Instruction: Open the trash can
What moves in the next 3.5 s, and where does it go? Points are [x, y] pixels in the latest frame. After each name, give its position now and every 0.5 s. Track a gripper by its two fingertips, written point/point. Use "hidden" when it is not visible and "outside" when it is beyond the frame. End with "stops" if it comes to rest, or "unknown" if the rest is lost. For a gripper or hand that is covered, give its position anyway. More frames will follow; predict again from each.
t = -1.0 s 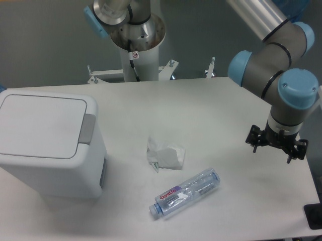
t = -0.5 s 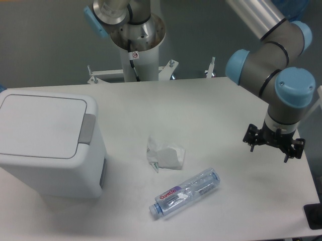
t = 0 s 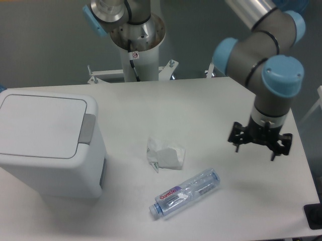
white trash can lid: [42, 126] [42, 126] [42, 126] [42, 126] [38, 122] [20, 108] [7, 111] [4, 111]
gripper: [274, 158]/[241, 151] [229, 147]/[194, 143] [176, 149]/[138, 143] [144, 134]/[106, 126] [129, 139]/[92, 131] [128, 140]/[91, 133] [129, 139]/[92, 132] [191, 144]/[155, 136]

